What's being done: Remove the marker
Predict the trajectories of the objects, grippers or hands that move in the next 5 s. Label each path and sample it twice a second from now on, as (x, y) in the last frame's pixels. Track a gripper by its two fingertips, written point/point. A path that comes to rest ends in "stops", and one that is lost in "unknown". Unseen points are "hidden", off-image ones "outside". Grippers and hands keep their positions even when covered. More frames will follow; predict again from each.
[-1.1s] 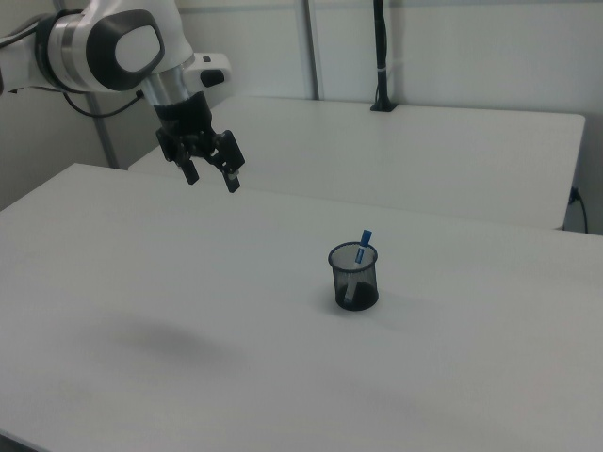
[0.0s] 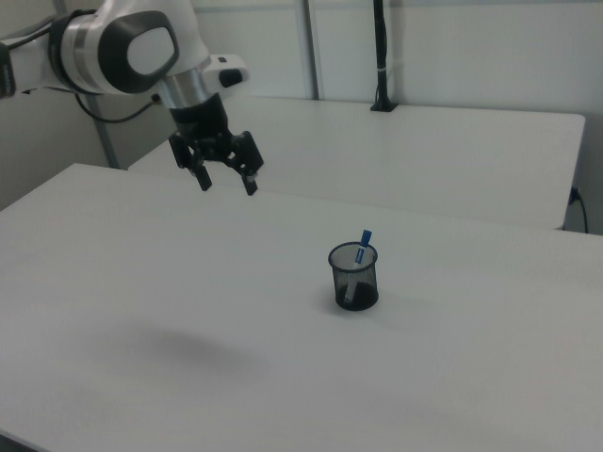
blue and white marker: (357, 267) (357, 267) (357, 267) (357, 267) (335, 254) (314, 240) (291, 237) (261, 304) (257, 326) (260, 333) (260, 333)
gripper: (253, 192)/(211, 188) (329, 204)/(285, 200) (379, 237)/(345, 221) (387, 243)/(361, 229) (377, 235)/(370, 231) (372, 180)/(366, 175) (317, 205)/(310, 202) (282, 287)/(275, 284) (285, 304)/(273, 299) (297, 297)/(263, 282) (269, 208)/(232, 196)

